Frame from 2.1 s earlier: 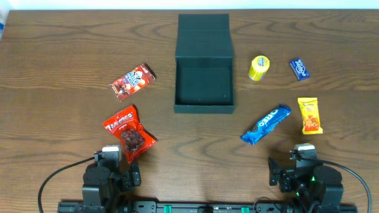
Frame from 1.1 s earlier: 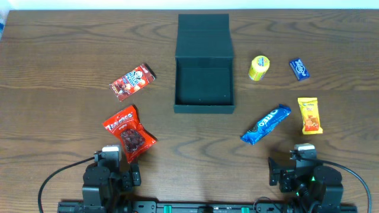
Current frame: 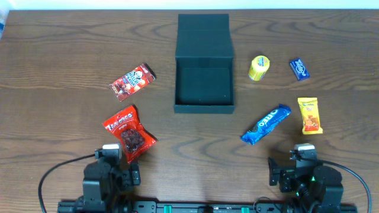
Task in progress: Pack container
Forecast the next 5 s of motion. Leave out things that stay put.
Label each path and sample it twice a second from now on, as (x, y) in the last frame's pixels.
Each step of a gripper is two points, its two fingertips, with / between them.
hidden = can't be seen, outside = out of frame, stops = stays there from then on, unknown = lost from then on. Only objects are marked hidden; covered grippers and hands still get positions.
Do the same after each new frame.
red candy bag: (130, 133) (130, 133) (130, 133) (130, 133) (130, 133) (129, 134) (129, 134) (130, 134) (132, 133) (135, 132) (137, 132)
left gripper: (89, 164)/(135, 160) (80, 135)/(128, 133) (88, 127)/(139, 122) (103, 142)/(139, 114) (113, 142)/(147, 117) (115, 141)/(149, 118) (115, 142)/(149, 120) (119, 139)/(142, 124) (121, 137)/(142, 125) (123, 138)/(144, 125) (125, 138)/(146, 125)

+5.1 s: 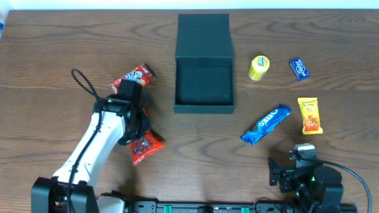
red candy bag: (138, 132) (147, 112) (182, 82) (209, 71) (216, 73) (217, 78) (217, 82) (215, 85) stops
left gripper: (125, 138)/(146, 125) (136, 112)/(159, 105) (171, 80)/(195, 79) (198, 65)/(220, 67) (206, 67)/(227, 69) (207, 71)/(228, 73) (207, 75)/(228, 77) (205, 77)/(229, 79) (193, 73)/(223, 79) (180, 69)/(216, 79) (165, 69)/(206, 83)

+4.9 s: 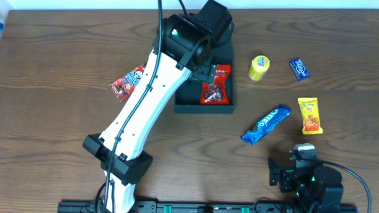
left gripper: (171, 66)/(211, 79) (144, 80)/(183, 98) (131, 83)/(170, 107) (105, 63)/(134, 93) (115, 64)/(137, 88) (119, 64)/(138, 87) (119, 64)/(138, 87) (121, 66)/(140, 89) (123, 68)/(142, 91) (125, 70)/(142, 90) (129, 75)/(142, 89)

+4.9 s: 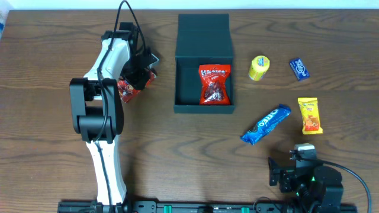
red Hello Panda box: (135, 83) (136, 84) (139, 84) (138, 77) (165, 78) (191, 76) (193, 77) (190, 80) stops
left gripper: (129, 75)/(142, 89) (130, 76)/(142, 89) (132, 76)/(145, 88) (130, 68)/(145, 79) (155, 71)/(173, 81) (181, 73)/(200, 78) (183, 75)/(203, 78) (181, 76)/(200, 79) stops

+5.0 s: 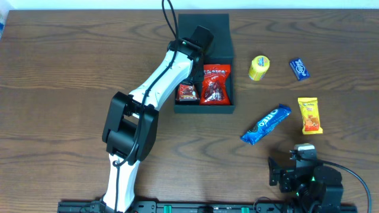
left gripper: (179, 78)/(198, 79) (177, 78)/(201, 81) (171, 72)/(204, 76) (148, 85)/(191, 91) (105, 130)/(155, 131) (93, 149)/(141, 143) stops
right gripper: (270, 158)/(317, 160) (270, 158)/(317, 160) (270, 158)/(317, 160) (270, 158)/(317, 160) (270, 158)/(317, 160) (270, 158)/(317, 160) (270, 158)/(317, 160) (270, 158)/(317, 160) (270, 158)/(317, 160) (270, 153)/(318, 154) (262, 133)/(311, 135)

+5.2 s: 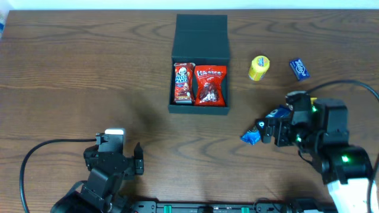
right gripper: (257, 122)/(307, 125) (249, 114)/(294, 127) (260, 111)/(289, 145) (257, 103)/(282, 137) (253, 107)/(278, 138) (251, 110)/(276, 140) (253, 112)/(274, 138) (258, 117)/(271, 134) (258, 119)/(269, 133) stops

